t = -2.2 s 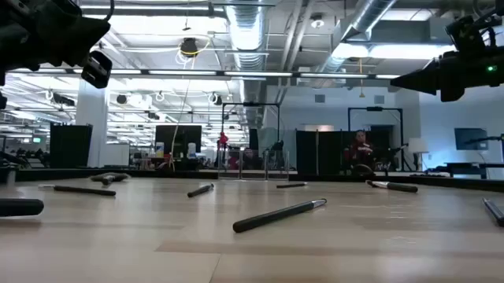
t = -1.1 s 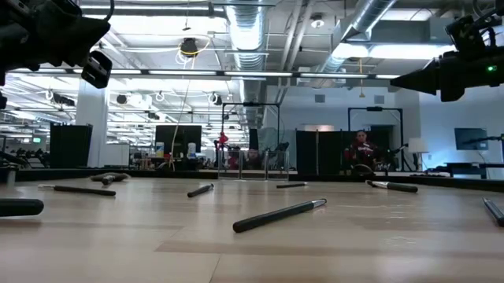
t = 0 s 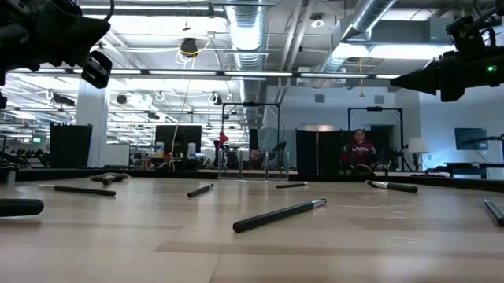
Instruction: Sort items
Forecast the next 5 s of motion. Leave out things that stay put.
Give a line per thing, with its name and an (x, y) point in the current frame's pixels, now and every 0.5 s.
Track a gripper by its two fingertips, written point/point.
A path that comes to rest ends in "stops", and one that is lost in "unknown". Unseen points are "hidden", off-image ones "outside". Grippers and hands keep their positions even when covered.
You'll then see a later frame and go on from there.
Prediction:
robot's left gripper: (106, 27)/(106, 27) (106, 27)/(106, 27) (106, 26)/(106, 26) (104, 3)/(104, 3) outside (128, 13)/(128, 13) (146, 51)/(146, 51) (165, 67)/(166, 60) (177, 102)/(186, 97) (104, 149)/(117, 147) (95, 169)/(109, 169)
robot's right gripper: (390, 83)/(390, 83) (390, 83)/(390, 83) (390, 83)/(390, 83) (390, 83)/(390, 83) (390, 82)/(390, 82) (390, 82)/(390, 82) (390, 81)/(390, 81) (391, 58)/(391, 58) (390, 41)/(390, 41) (383, 35)/(383, 35) (377, 35)/(377, 35)

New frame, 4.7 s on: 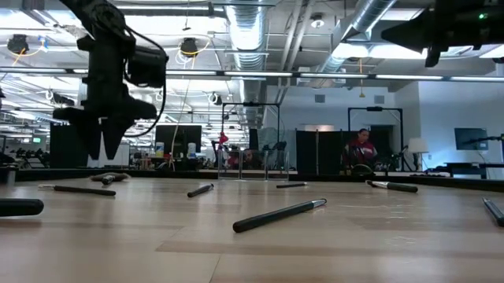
wide fan makeup brush: (109, 179) (109, 179) (106, 179) (101, 178) (99, 178) (166, 144) (213, 101) (225, 101) (230, 112) (228, 120) (226, 125)
robot's left gripper: (94, 159)/(107, 159) (102, 168)/(117, 168) (93, 180)/(107, 179) (94, 182)/(101, 183) (100, 182)/(104, 182) (167, 150)/(170, 149) (220, 91)/(222, 90) (224, 103)/(227, 102) (232, 112)/(234, 111) (228, 120)/(231, 119) (228, 123)/(230, 122)
robot's right gripper: (380, 36)/(380, 36) (378, 32)/(378, 32) (379, 33)/(379, 33) (378, 34)/(378, 34) (378, 34)/(378, 34) (375, 40)/(375, 40) (357, 60)/(357, 60) (351, 64)/(351, 64) stops

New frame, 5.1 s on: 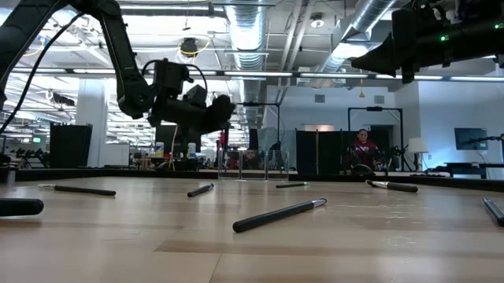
wide fan makeup brush: (225, 126) (223, 137) (226, 146) (234, 151) stops
black makeup brush with silver ferrule: (392, 186) (392, 186) (392, 186) (392, 186) (392, 186) (392, 186) (392, 186) (392, 186) (397, 186) (400, 186) (327, 136)
robot's left gripper: (228, 126)/(230, 125) (226, 137)/(229, 136) (222, 148)/(227, 146) (221, 136)/(227, 133) (201, 109)/(205, 103) (189, 92)/(190, 85) (189, 87)/(189, 79) stops
robot's right gripper: (350, 64)/(350, 64) (350, 62)/(350, 62) (350, 62)/(350, 62) (351, 69)/(351, 69) (356, 111)/(357, 111) (355, 152)/(361, 151) (383, 180)/(391, 179) (382, 181)/(390, 181) (384, 191)/(392, 190) (391, 191)/(393, 191) (324, 146)/(325, 147)

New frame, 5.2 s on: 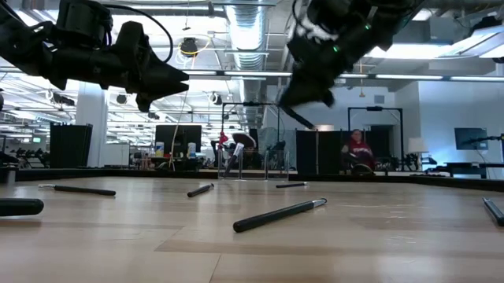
black makeup brush with silver ferrule: (291, 112) (259, 99) (233, 93) (222, 100) (204, 97) (202, 89) (199, 84) (196, 80) (198, 85) (197, 90) (194, 100)
robot's left gripper: (189, 86)/(189, 78) (191, 74)/(189, 65) (190, 74)/(189, 65) (190, 78)/(190, 70) (190, 76)/(191, 67) (188, 85)/(192, 70) (190, 74)/(192, 57) (192, 64)/(194, 52) (195, 69)/(196, 64) (195, 70)/(196, 69) (195, 79)/(195, 78)
robot's right gripper: (276, 106)/(278, 108) (241, 65)/(242, 67) (231, 90)/(232, 92) (210, 84)/(211, 86) (200, 93)/(201, 94) (196, 82)/(198, 83) (195, 76)/(197, 76) (190, 70)/(192, 71) (190, 76)/(193, 77) (190, 79)/(193, 80) (197, 106)/(206, 108)

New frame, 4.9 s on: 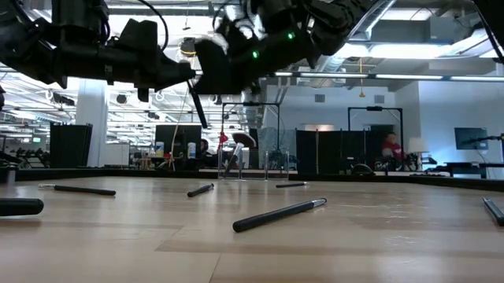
black makeup brush with silver ferrule: (195, 97) (189, 111) (209, 87) (225, 111) (227, 127) (227, 141) (232, 156) stops
robot's left gripper: (195, 75)/(196, 74) (193, 91)/(193, 91) (211, 69)/(212, 68) (229, 95)/(230, 95) (229, 117)/(230, 117) (225, 123)/(230, 122) (229, 114)/(233, 112) (209, 106)/(211, 103) (177, 112)/(177, 107) (196, 93)/(198, 89) (195, 101)/(197, 96)
robot's right gripper: (191, 93)/(199, 95) (213, 55)/(223, 59) (262, 51)/(266, 57) (276, 35)/(279, 41) (280, 45)/(283, 51) (279, 50)/(282, 55) (282, 61)/(285, 65) (294, 94)/(298, 98) (282, 98)/(287, 102) (281, 134)/(289, 137) (290, 165)/(299, 166)

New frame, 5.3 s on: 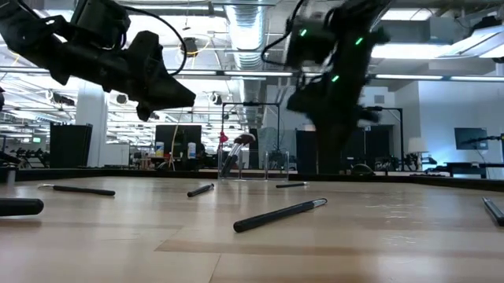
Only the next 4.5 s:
slim black makeup brush: (494, 211) (494, 211) (494, 211) (494, 211) (494, 211) (494, 211) (494, 211) (494, 211) (488, 207) (485, 205)
robot's left gripper: (194, 103)/(195, 98) (196, 95)/(197, 89) (196, 87)/(196, 80) (195, 77)/(194, 69) (192, 60)/(191, 52) (192, 57)/(191, 48) (192, 55)/(190, 46) stops
robot's right gripper: (322, 159)/(330, 160) (436, 127)/(435, 133) (469, 143)/(462, 144) outside outside outside (472, 156)/(491, 158) (475, 198)/(495, 196) (491, 213)/outside (494, 214)/outside

